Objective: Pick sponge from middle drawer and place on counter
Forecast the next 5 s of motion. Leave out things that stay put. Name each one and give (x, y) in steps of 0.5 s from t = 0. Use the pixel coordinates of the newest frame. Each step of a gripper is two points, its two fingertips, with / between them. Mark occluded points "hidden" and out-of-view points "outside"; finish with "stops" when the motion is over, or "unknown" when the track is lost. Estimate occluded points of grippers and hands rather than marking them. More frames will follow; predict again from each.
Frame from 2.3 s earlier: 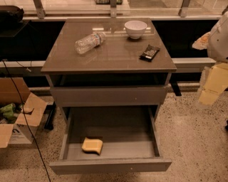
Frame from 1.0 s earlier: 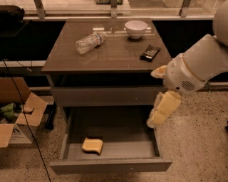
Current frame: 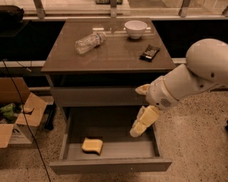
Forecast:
robot gripper with yellow fingers: (133, 134)/(136, 90) (119, 138)/(124, 97) (109, 141)/(116, 105) (106, 143)/(113, 114) (103, 147)/(110, 120) (95, 152)/(104, 125) (89, 154)/(100, 128) (87, 154)/(99, 129) (85, 154)/(98, 132) (85, 152)/(94, 137) (86, 151)/(92, 141)

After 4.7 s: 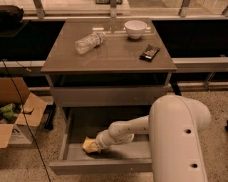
yellow sponge: (93, 145) (92, 148) (93, 146) (97, 132) (109, 113) (113, 96) (118, 79) (114, 63) (111, 48) (110, 36) (115, 29)
robot gripper with yellow fingers: (87, 150)/(92, 140) (86, 151)/(92, 142) (87, 149)/(92, 140) (90, 134)/(95, 124) (104, 116)/(107, 104) (108, 100)/(111, 86) (113, 83)/(115, 69) (109, 69)/(111, 53) (105, 55)/(106, 37) (104, 43)/(105, 25) (108, 34)/(109, 18)

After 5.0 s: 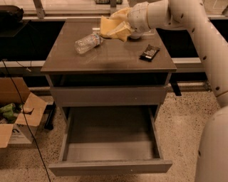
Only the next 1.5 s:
yellow sponge: (115, 29) (121, 36) (121, 44) (119, 50)
robot gripper with yellow fingers: (108, 34)/(109, 18) (115, 41)/(117, 27) (117, 45)/(123, 25) (117, 48)/(126, 20)

